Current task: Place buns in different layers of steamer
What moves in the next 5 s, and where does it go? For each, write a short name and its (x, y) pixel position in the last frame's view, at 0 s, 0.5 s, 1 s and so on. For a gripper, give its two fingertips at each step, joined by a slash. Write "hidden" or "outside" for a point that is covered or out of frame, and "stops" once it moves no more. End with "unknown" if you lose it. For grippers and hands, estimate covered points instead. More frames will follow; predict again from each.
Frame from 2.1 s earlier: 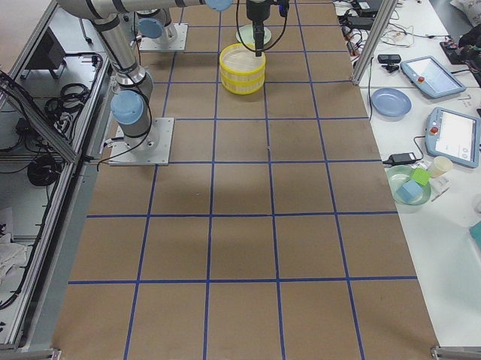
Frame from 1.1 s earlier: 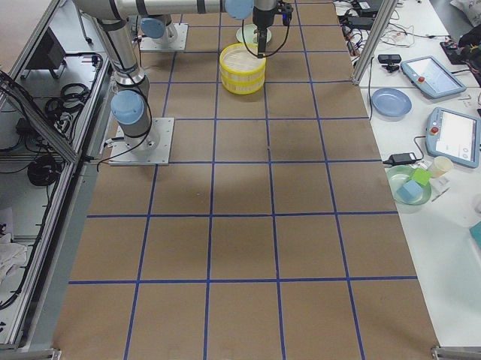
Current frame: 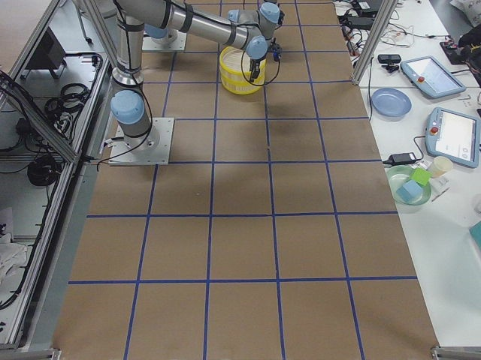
yellow steamer layer: (242, 63) (248, 68) (255, 73) (259, 82) (259, 92) stops
yellow steamer layer: (243, 76) (247, 76) (250, 77) stops
robot's left gripper: (258, 37)/(258, 45) (260, 34)/(260, 43) (260, 33)/(260, 42) (259, 34)/(259, 43) (260, 35)/(260, 43) (259, 37)/(259, 43) (260, 39)/(260, 40) (266, 28)/(266, 29) (263, 40)/(263, 40) (257, 60)/(257, 60) (255, 64)/(255, 67)
robot's right gripper: (251, 74)/(251, 83) (253, 73)/(253, 75) (258, 73)/(258, 74) (267, 100)/(267, 101) (266, 106)/(267, 108) stops

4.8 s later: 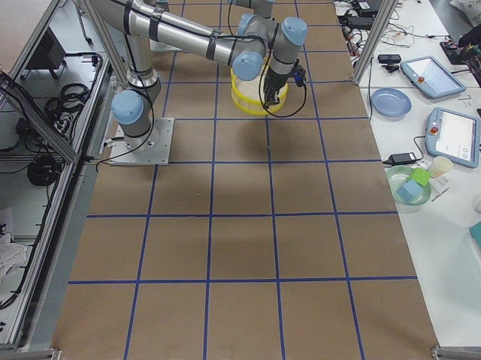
yellow steamer layer: (259, 92) (258, 87) (258, 82) (257, 77) (256, 72) (255, 68) stops
robot's left gripper: (255, 65)/(255, 65) (254, 61)/(255, 68) (262, 46)/(261, 56) (270, 20)/(268, 30) (267, 19)/(265, 27) (261, 27)/(258, 34) (259, 28)/(257, 35) (259, 32)/(258, 35) (267, 26)/(267, 27) (270, 13)/(269, 14) (257, 16)/(257, 17)
robot's right gripper: (265, 107)/(265, 108) (265, 106)/(265, 108) (264, 106)/(265, 107) (261, 93)/(261, 95) (259, 79)/(259, 80) (256, 78)/(256, 79) (255, 80)/(255, 81) (256, 79)/(256, 81) (256, 80)/(256, 81) (255, 79)/(255, 83) (256, 59)/(256, 71)

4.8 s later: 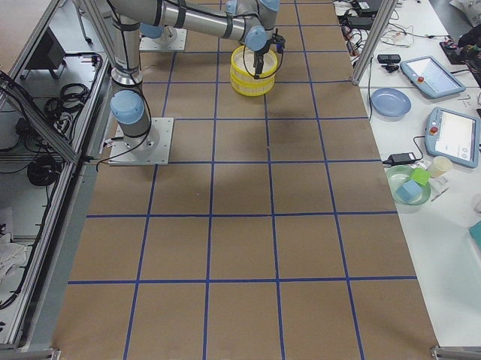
robot's left gripper: (263, 13)/(263, 14) (251, 23)/(251, 24) (246, 34)/(246, 35) (250, 46)/(250, 47) (249, 55)/(249, 56) (249, 52)/(249, 59) (253, 43)/(253, 52) (258, 15)/(258, 23) outside outside outside
robot's right gripper: (256, 69)/(256, 79) (254, 47)/(254, 60) (254, 42)/(255, 56) stops

